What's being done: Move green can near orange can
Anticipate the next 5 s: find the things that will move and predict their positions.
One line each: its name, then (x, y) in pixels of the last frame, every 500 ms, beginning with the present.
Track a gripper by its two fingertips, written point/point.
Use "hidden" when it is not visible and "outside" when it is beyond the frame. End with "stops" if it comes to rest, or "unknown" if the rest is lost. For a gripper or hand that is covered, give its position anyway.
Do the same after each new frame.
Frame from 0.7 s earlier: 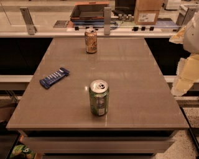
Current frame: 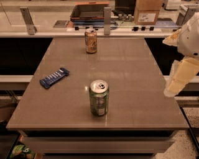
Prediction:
green can: (99, 98) (99, 98) (99, 98) (99, 98) (99, 98) (99, 98) (99, 97) (99, 97) (98, 96) (99, 96) (102, 90)
robot gripper: (166, 95)/(163, 42) (152, 102)/(150, 51) (137, 109)/(137, 60) (124, 115)/(125, 67) (116, 118)/(118, 69) (107, 121)/(111, 71) (100, 117)/(106, 73) (95, 109)/(100, 76) (90, 101)/(95, 79) (90, 100)/(96, 79) (93, 94)/(99, 73)

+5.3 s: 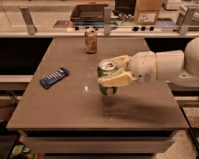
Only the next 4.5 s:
green can: (108, 77) (116, 59) (121, 43) (120, 33) (116, 31) (113, 34) (111, 38) (109, 42) stops
robot gripper: (99, 80)/(108, 61) (107, 60)/(118, 43) (112, 41)/(124, 27) (112, 32)/(123, 19) (108, 29)/(118, 18) (106, 33)/(115, 22) (103, 37)/(113, 27) (101, 41)/(111, 31) stops

